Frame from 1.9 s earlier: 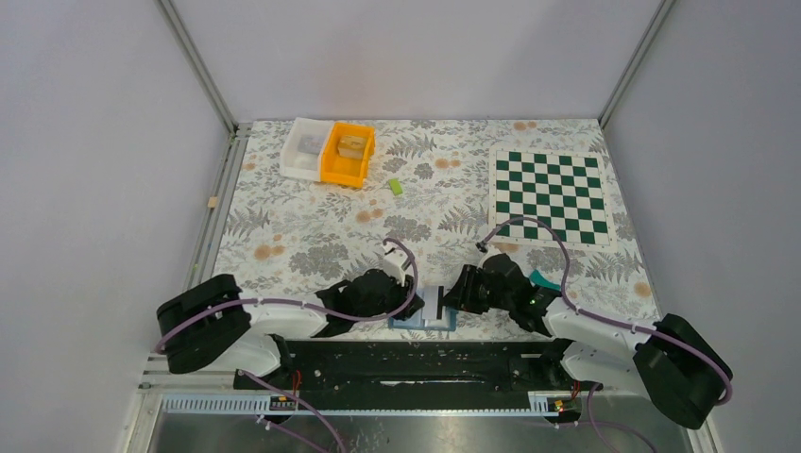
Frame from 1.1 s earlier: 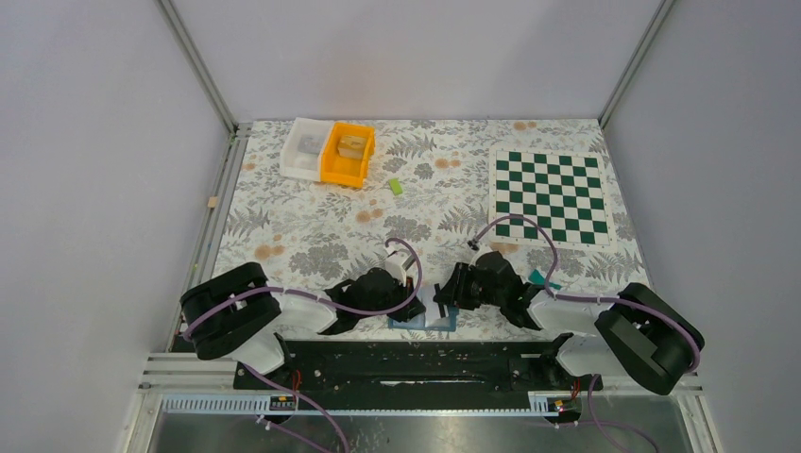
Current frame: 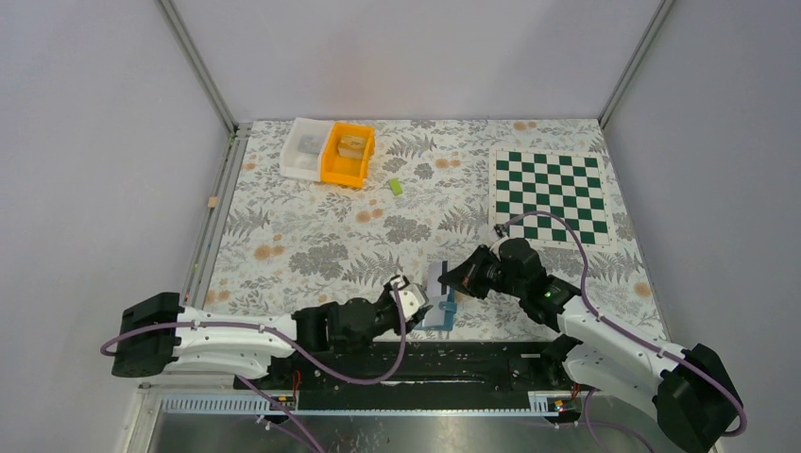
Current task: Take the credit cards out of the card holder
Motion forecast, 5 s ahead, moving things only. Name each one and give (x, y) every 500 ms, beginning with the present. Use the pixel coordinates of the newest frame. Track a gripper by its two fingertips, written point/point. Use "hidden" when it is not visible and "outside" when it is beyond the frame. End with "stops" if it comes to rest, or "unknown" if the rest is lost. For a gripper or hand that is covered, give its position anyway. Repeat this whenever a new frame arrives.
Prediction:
grey credit card: (437, 278) (437, 274) (436, 278) (420, 266) (400, 250) (324, 170) (307, 152) (309, 136) stops
robot's left gripper: (422, 287)/(432, 303) (426, 286)/(435, 303) (432, 287)/(434, 290) (417, 272)/(417, 272) (394, 256)/(395, 256) (316, 172)/(316, 172) (295, 149)/(296, 149) (298, 132)/(298, 132) (299, 133)/(299, 133) (303, 135)/(304, 134) (312, 132)/(317, 130)
robot's right gripper: (440, 278)/(440, 278) (438, 275)/(438, 275) (438, 278)/(438, 278) (439, 272)/(445, 279) (446, 276)/(456, 275) (439, 283)/(453, 281) (434, 285)/(451, 283) (428, 279)/(447, 277) (424, 276)/(444, 275) (418, 273)/(439, 272) (416, 270)/(437, 270)

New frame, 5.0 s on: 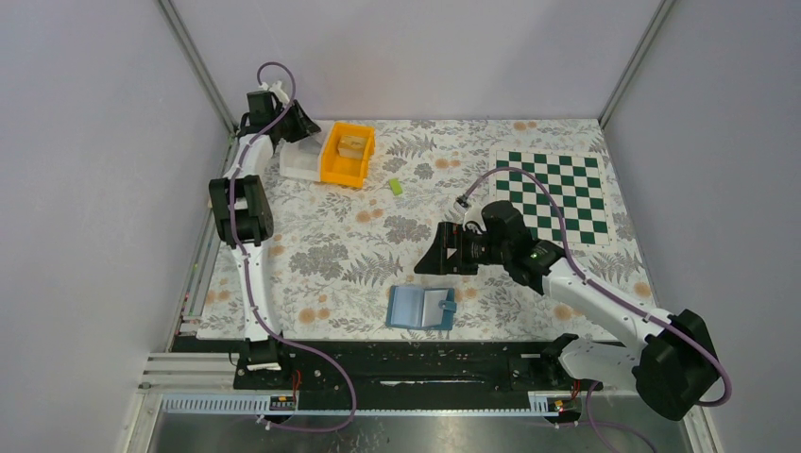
robot's left gripper: (312, 131)/(318, 128) (304, 129)/(314, 125) (297, 119)/(310, 113) (325, 132)/(337, 125) (358, 225)/(383, 225) (304, 236)/(340, 238) (293, 234)/(331, 234) (294, 236)/(331, 235) (331, 267)/(357, 266) (325, 262)/(353, 256) (293, 259)/(325, 247)
robot's right gripper: (416, 269)/(437, 269) (415, 266)/(436, 266) (416, 268)/(439, 270) (427, 260)/(446, 264) (416, 287)/(439, 290) (397, 288)/(426, 289) (392, 304)/(423, 302) (401, 308)/(425, 305) (416, 309)/(426, 307) (425, 306)/(442, 302) (392, 297)/(420, 297)

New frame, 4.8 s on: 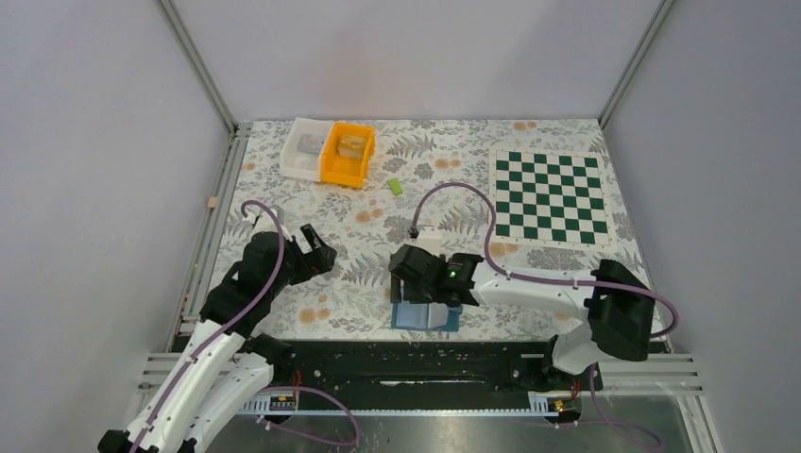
blue card holder: (425, 309) (425, 309) (425, 309) (427, 309) (432, 309) (443, 310) stops
robot's left gripper: (302, 262)/(334, 250) (287, 258)/(320, 246) (287, 258)/(321, 247) (323, 263)/(350, 259) (346, 273)/(367, 269) (364, 279)/(383, 276) (381, 286)/(396, 285) (418, 301)/(430, 303) (450, 312)/(456, 313) (440, 290)/(446, 291) (424, 309)/(427, 309)
robot's right gripper: (394, 293)/(421, 292) (394, 302)/(421, 301) (403, 304)/(421, 303) (411, 304)/(419, 304) (419, 304)/(424, 304) (429, 301)/(436, 301) (448, 302)/(456, 301) (463, 306)/(472, 306) (466, 301)/(475, 302) (448, 306)/(458, 306) (446, 305)/(455, 306)

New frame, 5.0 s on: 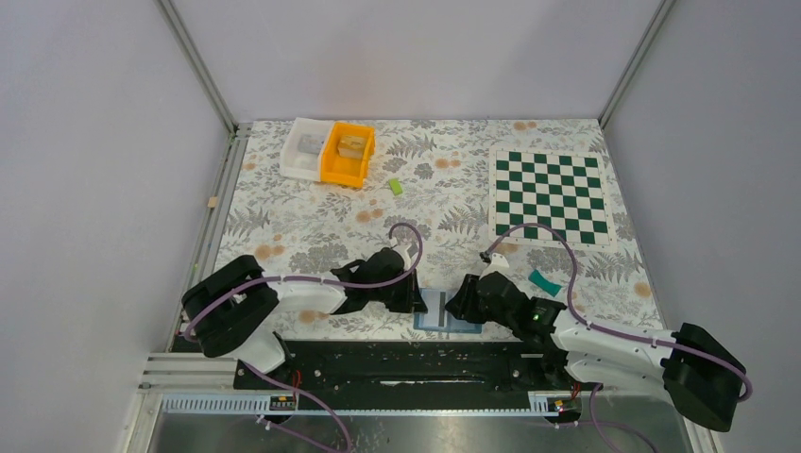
grey credit card: (436, 309) (438, 309) (438, 309) (436, 308) (434, 306) (438, 305) (444, 305) (447, 305) (448, 304) (455, 301) (461, 295)
robot's right gripper: (446, 305)/(454, 306) (444, 307)/(452, 308) (444, 307)/(451, 308) (445, 306)/(448, 306) (437, 305)/(439, 305) (446, 306)/(446, 306) (453, 305)/(453, 305) (455, 305)/(455, 305) (457, 306)/(457, 306) (461, 302)/(461, 302) (470, 296)/(470, 296)

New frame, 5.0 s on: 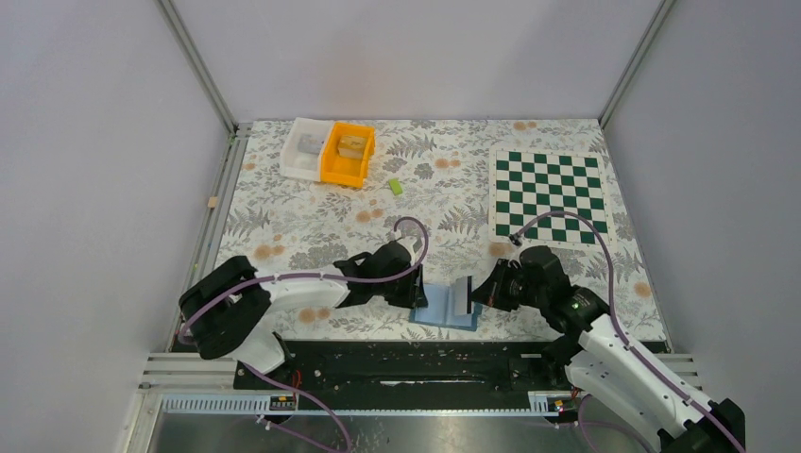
grey credit card: (461, 295) (461, 285) (456, 278) (456, 278) (452, 285) (431, 258) (373, 210) (329, 173) (308, 151) (308, 144) (309, 136)
robot's left gripper: (418, 301)/(427, 302) (410, 256)/(425, 265) (425, 277)/(433, 297) (445, 284)/(450, 304) (445, 289)/(445, 290) (419, 251)/(419, 252) (359, 198)/(360, 199) (304, 161)/(304, 161) (292, 137)/(292, 136) stops
robot's right gripper: (470, 296)/(470, 296) (468, 286)/(468, 286) (464, 279)/(464, 279) (463, 279)/(463, 279) (457, 281)/(457, 284) (460, 277)/(462, 285) (463, 281)/(472, 283) (453, 283)/(470, 289) (446, 270)/(466, 276) (440, 267)/(461, 272) (432, 262)/(455, 267)

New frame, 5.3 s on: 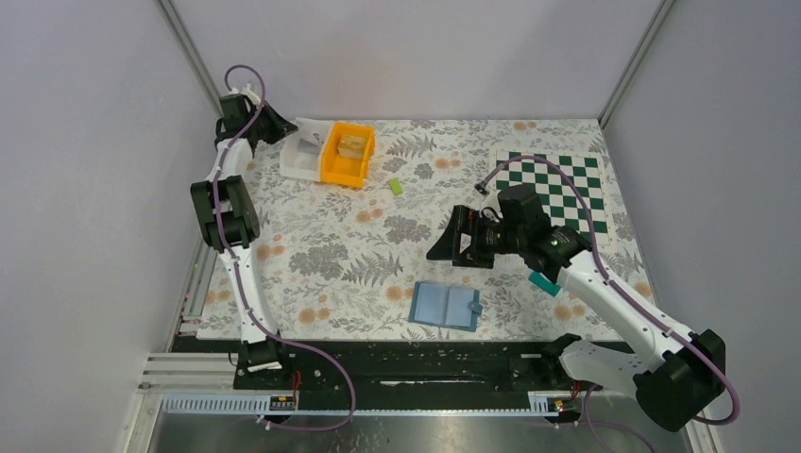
robot's left gripper: (295, 127)/(295, 127) (302, 127)/(302, 127) (302, 124)/(304, 122) (298, 124)/(305, 117) (286, 105)/(308, 92) (332, 174)/(362, 170) (332, 228)/(363, 234) (331, 241)/(362, 242) stops
robot's right gripper: (428, 255)/(451, 261) (427, 254)/(450, 261) (427, 254)/(450, 261) (430, 256)/(454, 264) (443, 262)/(473, 270) (448, 262)/(475, 269) (446, 272)/(471, 277) (434, 274)/(460, 273) (431, 282)/(453, 278) (431, 286)/(454, 283) (421, 296)/(448, 296)

